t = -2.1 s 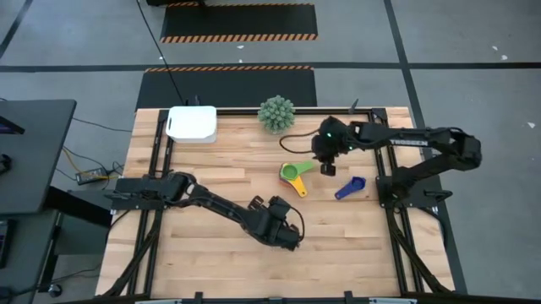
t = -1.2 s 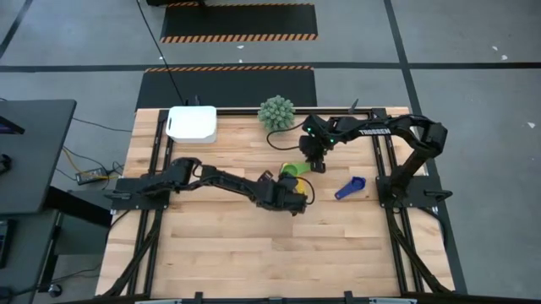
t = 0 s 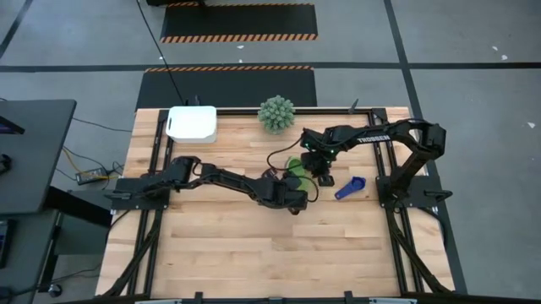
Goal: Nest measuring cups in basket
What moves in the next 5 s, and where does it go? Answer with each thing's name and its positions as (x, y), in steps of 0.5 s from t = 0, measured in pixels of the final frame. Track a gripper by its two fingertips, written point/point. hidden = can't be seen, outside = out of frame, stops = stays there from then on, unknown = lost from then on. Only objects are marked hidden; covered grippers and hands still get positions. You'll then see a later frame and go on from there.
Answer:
robot's left gripper: (289, 185)/(289, 185) (285, 193)/(285, 193) (263, 189)/(263, 189) (244, 198)/(244, 198) (243, 201)/(243, 201) stops
robot's right gripper: (313, 178)/(312, 175) (320, 172)/(319, 169) (343, 169)/(343, 169) (363, 172)/(363, 171) (372, 174)/(372, 173) (367, 191)/(368, 188) (360, 191)/(363, 183) (357, 194)/(359, 186) (358, 195)/(359, 188) (351, 188)/(351, 188) (345, 184)/(344, 184)

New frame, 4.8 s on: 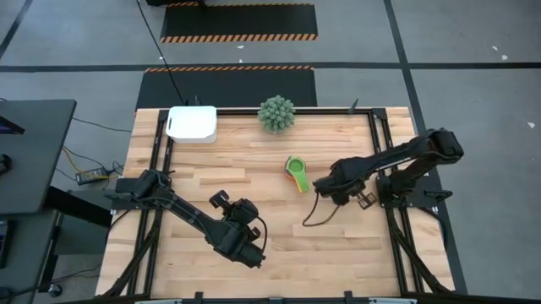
blue measuring cup: hidden (317, 187) (304, 178) (296, 171) (294, 171) stops
robot's left gripper: (242, 202)/(242, 202) (242, 202)/(242, 202) (241, 201)/(241, 201) (241, 201)/(241, 201) (241, 201)/(241, 201) (241, 201)/(241, 201) (244, 182)/(244, 182) (239, 165)/(239, 165) (245, 167)/(245, 167) (269, 155)/(269, 155) (278, 168)/(278, 168)
robot's right gripper: (354, 187)/(353, 186) (321, 181)/(320, 180) (304, 170)/(304, 170) (301, 165)/(301, 165) (305, 166)/(303, 166) (307, 163)/(304, 161) (321, 154)/(321, 154) (337, 145)/(337, 145) (347, 150)/(347, 150) (325, 163)/(325, 163) (319, 169)/(319, 169)

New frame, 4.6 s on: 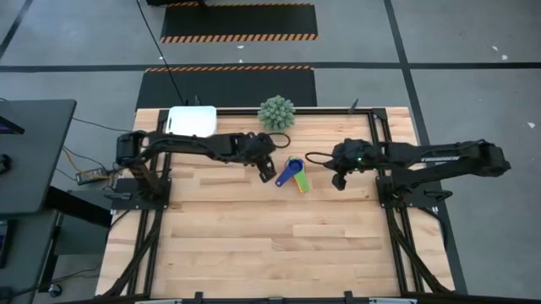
robot's left gripper: (272, 159)/(272, 159) (280, 170)/(280, 170) (283, 181)/(283, 181) (285, 186)/(285, 186) (288, 186)/(288, 186) (280, 182)/(280, 182) (276, 174)/(276, 174) (280, 179)/(280, 179) (287, 185)/(287, 185) (285, 181)/(285, 181) (290, 183)/(290, 183)
robot's right gripper: (324, 165)/(324, 165) (316, 170)/(316, 170) (306, 182)/(306, 182) (300, 183)/(300, 183) stops

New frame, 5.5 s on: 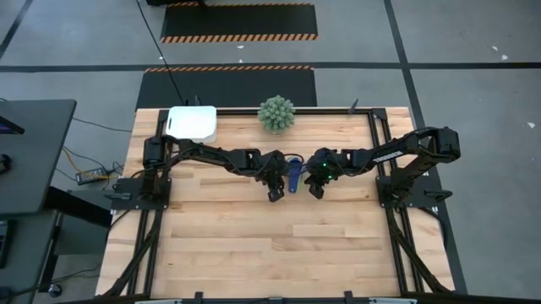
robot's left gripper: (284, 184)/(284, 184) (290, 184)/(290, 184) (288, 184)/(288, 184) (282, 178)/(282, 178) (283, 148)/(283, 148) stops
robot's right gripper: (305, 183)/(305, 183) (299, 181)/(299, 181) (305, 183)/(305, 183) (308, 179)/(308, 179) (298, 186)/(298, 186) (277, 189)/(277, 189) (279, 185)/(279, 185) (289, 189)/(289, 189) (296, 185)/(296, 185) (305, 176)/(305, 176) (308, 159)/(308, 159)

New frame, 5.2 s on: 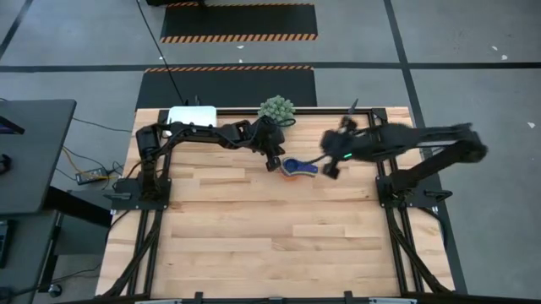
robot's left gripper: (285, 153)/(285, 153) (300, 156)/(300, 156) (306, 150)/(306, 150) (306, 156)/(306, 156) (306, 157)/(306, 157) (302, 159)/(302, 159) (299, 172)/(299, 172) (296, 178)/(297, 180) (298, 174)/(300, 179) (307, 168)/(310, 172) (302, 182)/(305, 187)
robot's right gripper: (320, 147)/(320, 147) (363, 144)/(363, 144) (365, 163)/(365, 163) (366, 161)/(366, 161) (348, 166)/(348, 165) (343, 166)/(343, 166) stops

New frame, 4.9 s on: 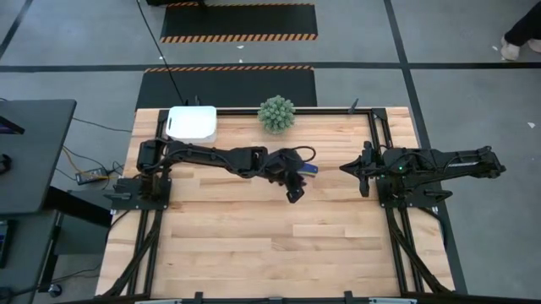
robot's left gripper: (305, 180)/(307, 184) (297, 172)/(300, 178) (301, 170)/(304, 175) (299, 173)/(303, 177) (300, 180)/(304, 185) (299, 178)/(307, 190) (300, 175)/(309, 190) (293, 169)/(302, 183) (295, 171)/(304, 184) stops

